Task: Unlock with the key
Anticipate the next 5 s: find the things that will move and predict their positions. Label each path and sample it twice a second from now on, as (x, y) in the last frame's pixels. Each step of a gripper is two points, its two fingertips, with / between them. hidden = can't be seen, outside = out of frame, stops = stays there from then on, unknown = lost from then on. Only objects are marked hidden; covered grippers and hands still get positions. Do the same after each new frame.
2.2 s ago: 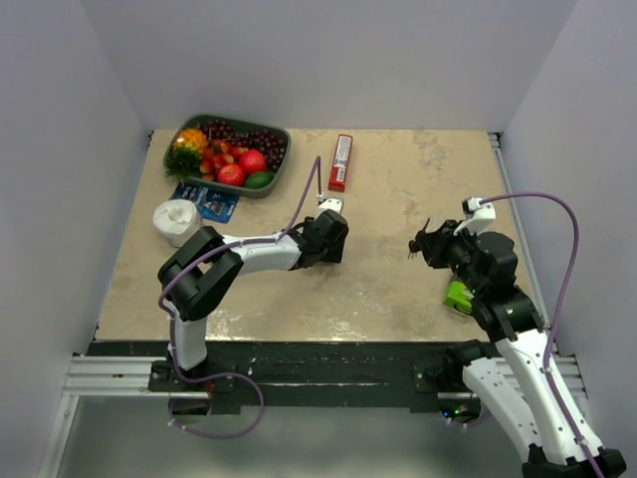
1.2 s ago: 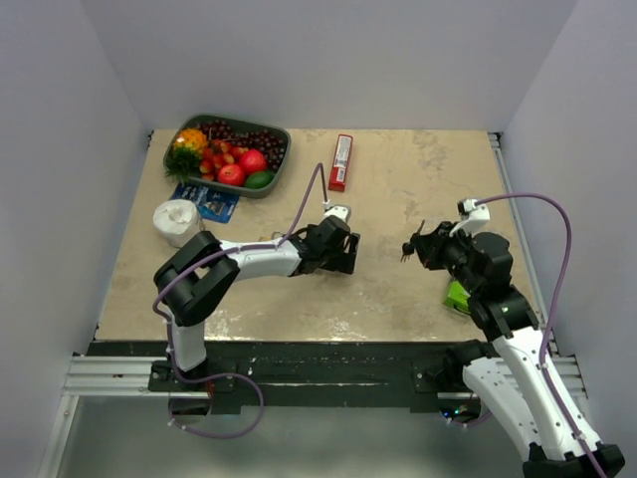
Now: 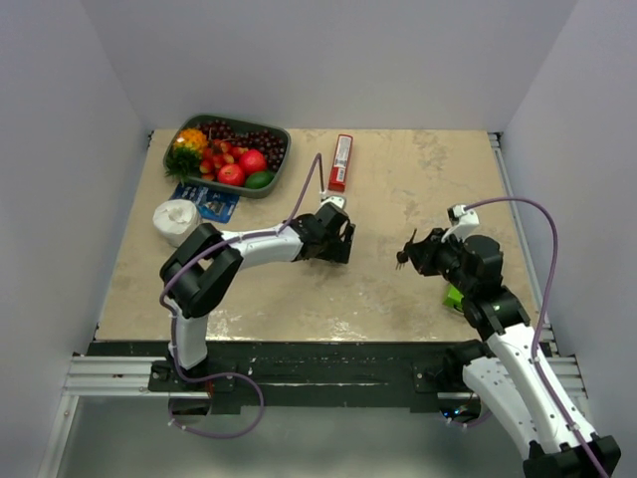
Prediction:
black padlock: hidden (337, 250) (338, 250) (340, 249) hidden hidden hidden hidden (315, 246) (315, 238) (313, 233)
bunch of black-headed keys: (404, 253) (399, 255) (397, 256) (391, 260) (391, 260) (391, 262) (390, 264) (382, 268) (354, 279) (323, 274) (314, 273)
robot's left gripper: (314, 248)/(344, 255) (303, 232)/(329, 250) (300, 236)/(320, 260) (309, 244)/(333, 262) (328, 254)/(355, 258) (342, 232)/(369, 235) (343, 229)/(367, 239) (344, 229)/(361, 238) (310, 246)/(327, 242) (309, 238)/(324, 232) (307, 233)/(322, 227)
robot's right gripper: (406, 246)/(408, 246) (401, 248)/(402, 248) (400, 248)/(401, 248) (392, 254)/(393, 254) (391, 255)/(393, 255) (391, 258)/(393, 258) (391, 260)/(392, 260) (390, 260)/(391, 260) (355, 277)/(356, 277) (321, 273)/(322, 273) (314, 268)/(315, 268)

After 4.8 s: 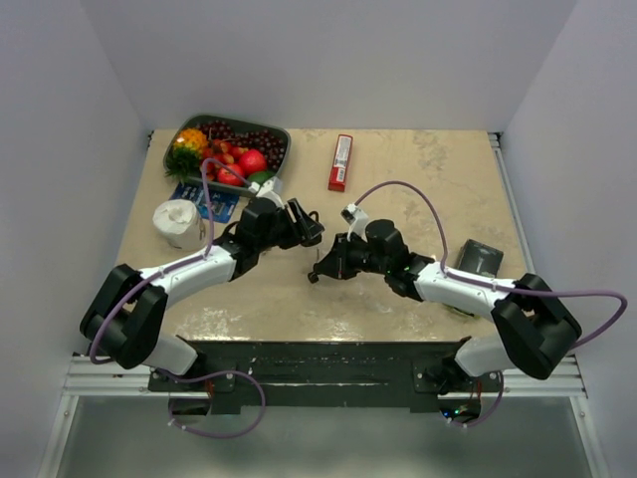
black padlock: (312, 232) (315, 234) (317, 234) (319, 233) (322, 229) (322, 227) (321, 226) (321, 224) stops
bunch of black-headed keys: (315, 272) (313, 274) (312, 273) (314, 271) (316, 269) (323, 266) (325, 266) (323, 264) (321, 261) (320, 256) (320, 249)
robot's right gripper: (315, 268)/(316, 268) (312, 271)/(313, 271) (311, 268)/(312, 268) (314, 265)/(315, 265) (317, 262)/(318, 262) (322, 258)/(323, 258) (324, 256)/(325, 256) (323, 253)/(324, 253) (319, 251)/(320, 251) (318, 248)/(319, 248) (318, 239)/(319, 239)

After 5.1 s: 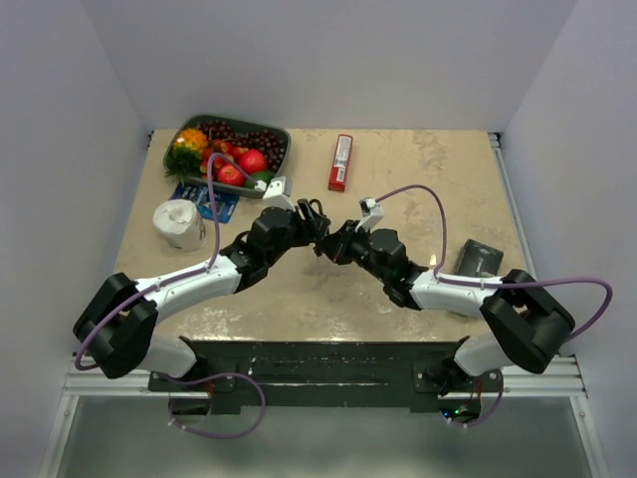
black padlock: (318, 219) (319, 217) (326, 208) (331, 202) (336, 205) (340, 223) (340, 250) (335, 276) (335, 277) (333, 273) (327, 263)
bunch of black-headed keys: (320, 247) (319, 246) (326, 241) (329, 239) (334, 242) (337, 254) (328, 278) (324, 303) (324, 301) (326, 300) (320, 285)
robot's left gripper: (312, 225)/(330, 222) (312, 223)/(330, 221) (323, 213)/(340, 214) (330, 209)/(345, 211) (334, 210)/(349, 213) (333, 222)/(347, 226) (344, 254)/(347, 267) (342, 274)/(335, 288) (342, 274)/(335, 288) (340, 268)/(335, 281) (327, 249)/(337, 261)
robot's right gripper: (318, 238)/(319, 238) (317, 236)/(318, 236) (326, 228)/(327, 228) (331, 225)/(332, 225) (336, 228)/(337, 227) (351, 238)/(363, 230) (348, 230)/(359, 210) (346, 263)/(349, 238) (344, 269)/(343, 254) (345, 259)/(345, 258) (344, 243)/(344, 243)

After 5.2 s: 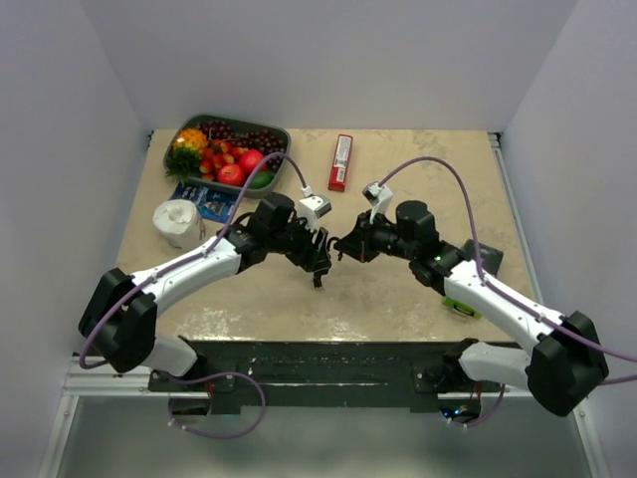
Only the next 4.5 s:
black padlock: (325, 259) (316, 252) (306, 269) (310, 261) (313, 253) (308, 246) stops
bunch of black-headed keys: (317, 280) (303, 276) (295, 294) (295, 286) (295, 278) (294, 271) stops
robot's left gripper: (317, 252)/(331, 263) (306, 247)/(322, 257) (292, 268)/(309, 276) (296, 274)/(312, 281) (297, 252)/(314, 259) (293, 246)/(311, 251) (293, 241)/(315, 247) (291, 225)/(321, 234) (240, 203)/(271, 202) (212, 177)/(247, 181)
robot's right gripper: (335, 246)/(336, 245) (327, 245)/(339, 240) (335, 234)/(358, 227) (348, 240)/(371, 233) (352, 246)/(375, 239) (354, 249)/(377, 242) (355, 248)/(379, 241) (356, 245)/(380, 239) (382, 229)/(408, 230) (406, 211)/(435, 211)

